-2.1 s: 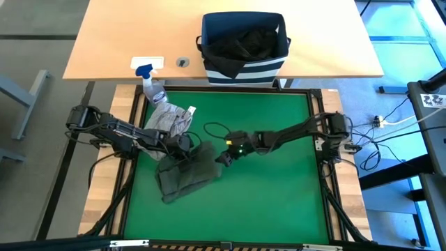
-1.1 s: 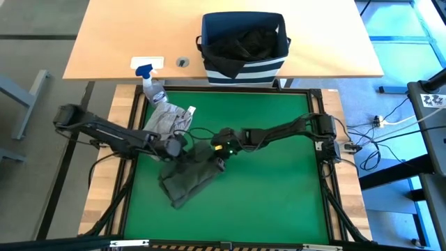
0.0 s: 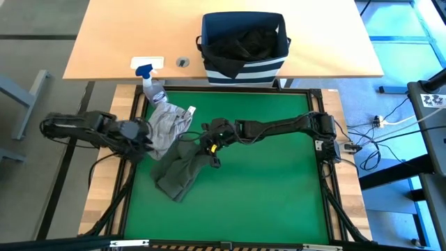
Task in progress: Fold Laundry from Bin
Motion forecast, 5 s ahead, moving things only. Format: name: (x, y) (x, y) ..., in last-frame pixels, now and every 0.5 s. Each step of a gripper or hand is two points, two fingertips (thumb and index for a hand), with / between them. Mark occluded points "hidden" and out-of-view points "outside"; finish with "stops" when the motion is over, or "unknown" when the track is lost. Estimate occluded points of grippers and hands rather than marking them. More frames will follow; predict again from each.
folded gray-green shirt: (180, 168) (172, 157) (165, 143) (164, 132) (166, 130) stops
black long-sleeved shirt: (238, 52) (238, 52) (238, 52) (238, 52) (238, 52) (238, 52) (238, 52) (238, 52) (238, 52) (238, 52) (242, 41)
human hand: outside outside outside outside outside outside outside outside (254, 237)/(268, 222) (267, 226)/(280, 217) (286, 234)/(302, 222)
robot's left gripper: (153, 145)/(154, 150) (137, 133)/(139, 138) (135, 129)/(136, 134) (135, 129)/(136, 134) (135, 129)/(136, 134) (151, 131)/(152, 136) (186, 128)/(189, 132) (187, 104)/(191, 108) (177, 87)/(182, 93) (177, 84)/(181, 91) (176, 80)/(181, 87)
robot's right gripper: (194, 153)/(193, 152) (183, 145)/(183, 144) (172, 120)/(172, 119) (177, 112)/(177, 111) (181, 112)/(185, 105) (199, 109)/(203, 99) (231, 98)/(233, 85) (246, 62)/(253, 51) (241, 52)/(250, 46) (247, 48)/(247, 48) outside

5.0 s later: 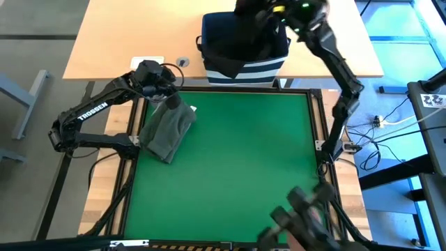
black long-sleeved shirt: (242, 41) (260, 39) (269, 57) (275, 79) (274, 95) (264, 103) (256, 113) (256, 120) (250, 121) (238, 124) (225, 127)
robot's left gripper: (176, 80)/(181, 87) (176, 80)/(181, 86) (176, 80)/(181, 86) (176, 80)/(181, 86) (184, 87)/(188, 93) (207, 90)/(209, 97) (231, 101)/(235, 109) (244, 108)/(247, 116) (231, 113)/(231, 113) (210, 106)/(210, 106) (208, 97)/(208, 98)
robot's right gripper: outside outside outside outside (283, 32)/(283, 31) (267, 57)/(267, 56) (259, 85)/(259, 83) (250, 105)/(249, 104) (244, 99)/(244, 98) (246, 91)/(248, 84) (250, 116)/(251, 106)

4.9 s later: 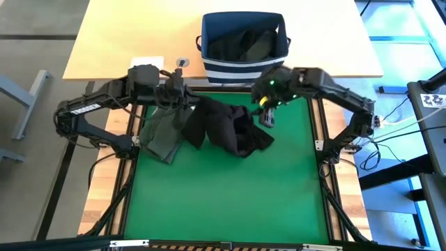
black long-sleeved shirt: (226, 127) (220, 122) (209, 121) (206, 115) (206, 117) (207, 118) (209, 121) (210, 124) (216, 116) (226, 115) (227, 124)
robot's left gripper: (206, 99)/(206, 99) (207, 80)/(207, 80) (191, 62)/(191, 63) (188, 58)/(188, 59) (189, 59)/(189, 60) (196, 65)/(196, 66) (198, 74)/(198, 75) (198, 75)/(198, 76) (201, 73)/(201, 74) (205, 90)/(206, 91) (205, 117)/(204, 118)
robot's right gripper: (252, 113)/(253, 103) (253, 129)/(253, 121) (260, 109)/(261, 100) (245, 120)/(245, 110) (219, 116)/(220, 104) (241, 96)/(241, 96) (234, 101)/(235, 91) (219, 102)/(219, 96) (248, 73)/(248, 72) (262, 75)/(262, 75) (264, 95)/(264, 95)

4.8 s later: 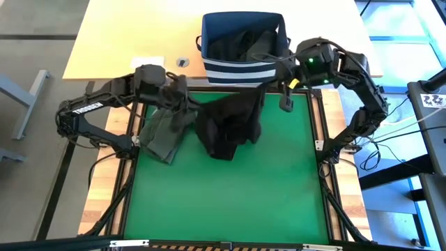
black long-sleeved shirt: (229, 121) (226, 126) (227, 53) (235, 120) (239, 130) (243, 139) (247, 149) stops
robot's left gripper: (205, 108)/(205, 109) (208, 95)/(208, 96) (178, 21)/(179, 22) (190, 90)/(190, 91) (211, 110)/(211, 111) (234, 117)/(235, 124) (237, 122)/(237, 131) (239, 125)/(238, 134) (258, 143)/(257, 151) (270, 151)/(271, 158) (273, 148)/(273, 148)
robot's right gripper: (264, 86)/(264, 86) (264, 72)/(264, 71) (282, 0)/outside (285, 85)/(285, 85) (274, 130)/(274, 129) (267, 138)/(267, 138) (287, 176)/(293, 168) (282, 178)/(288, 173) (287, 168)/(292, 163) (287, 165)/(291, 158) (288, 163)/(291, 156)

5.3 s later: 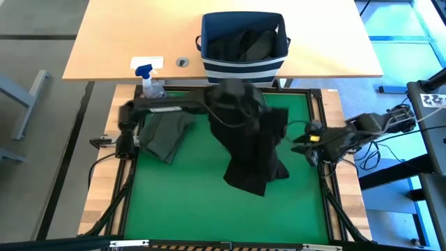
black long-sleeved shirt: (250, 143) (242, 127) (238, 121) (240, 121) (246, 121) (242, 128) (241, 134) stops
robot's left gripper: (271, 109)/(271, 110) (252, 69)/(252, 69) (252, 72)/(253, 72) (252, 72)/(253, 72) (230, 61)/(231, 62) (211, 101)/(211, 101) (210, 122)/(211, 123) (206, 115)/(210, 122) (214, 117)/(217, 125) (212, 114)/(215, 123) (213, 128)/(216, 136)
robot's right gripper: (291, 150)/(294, 142) (282, 145)/(286, 137) (263, 143)/(269, 133) (260, 139)/(261, 138) (281, 122)/(281, 122) (293, 124)/(293, 124) (288, 128)/(288, 128) stops

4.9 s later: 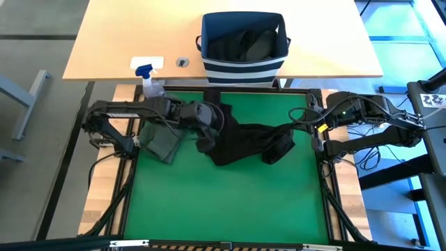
black long-sleeved shirt: (243, 136) (243, 136) (243, 136) (243, 136) (243, 136) (243, 135) (244, 134) (243, 129) (241, 111) (239, 92) (237, 77)
robot's left gripper: (211, 124)/(214, 132) (205, 124)/(208, 132) (200, 125)/(204, 132) (219, 135)/(222, 142) (232, 141)/(234, 148) (235, 150)/(236, 156) (238, 141)/(238, 141) (217, 95)/(217, 95) (203, 68)/(203, 68) (177, 32)/(177, 32) (173, 15)/(173, 16)
robot's right gripper: (288, 127)/(288, 127) (288, 127)/(288, 127) (288, 127)/(288, 127) (288, 127)/(288, 127) (288, 127)/(288, 127) (288, 125)/(288, 125) (288, 125)/(288, 125) (289, 113)/(289, 113) (302, 75)/(302, 74) (322, 51)/(322, 51) (300, 44)/(300, 44)

